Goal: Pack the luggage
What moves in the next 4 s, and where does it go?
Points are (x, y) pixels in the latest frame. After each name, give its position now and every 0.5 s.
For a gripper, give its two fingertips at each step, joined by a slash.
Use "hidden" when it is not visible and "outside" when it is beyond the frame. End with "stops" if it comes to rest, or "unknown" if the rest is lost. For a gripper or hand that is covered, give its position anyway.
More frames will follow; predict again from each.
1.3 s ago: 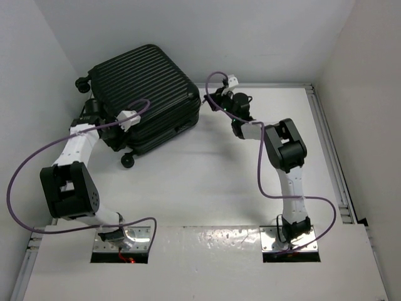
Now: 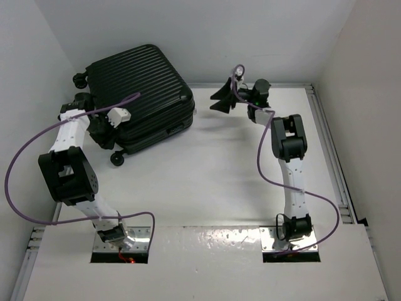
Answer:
black ribbed suitcase: (138, 100) (138, 100) (137, 100) (135, 99) (132, 98) (132, 98) (130, 99) (119, 102) (108, 106)
robot's left gripper: (107, 141)/(113, 149) (107, 141)/(114, 149) (107, 141)/(114, 149) (105, 141)/(111, 149) (96, 140)/(104, 148) (97, 140)/(104, 148) (80, 135)/(101, 139) (60, 79)/(87, 81) (90, 88)/(115, 94)
robot's right gripper: (210, 107)/(210, 98) (196, 114)/(198, 106) (193, 116)/(193, 111) (192, 113)/(192, 113) (187, 98)/(187, 98) (184, 93)/(184, 93) (180, 95)/(180, 95) (163, 109)/(163, 109) (145, 130)/(147, 125)

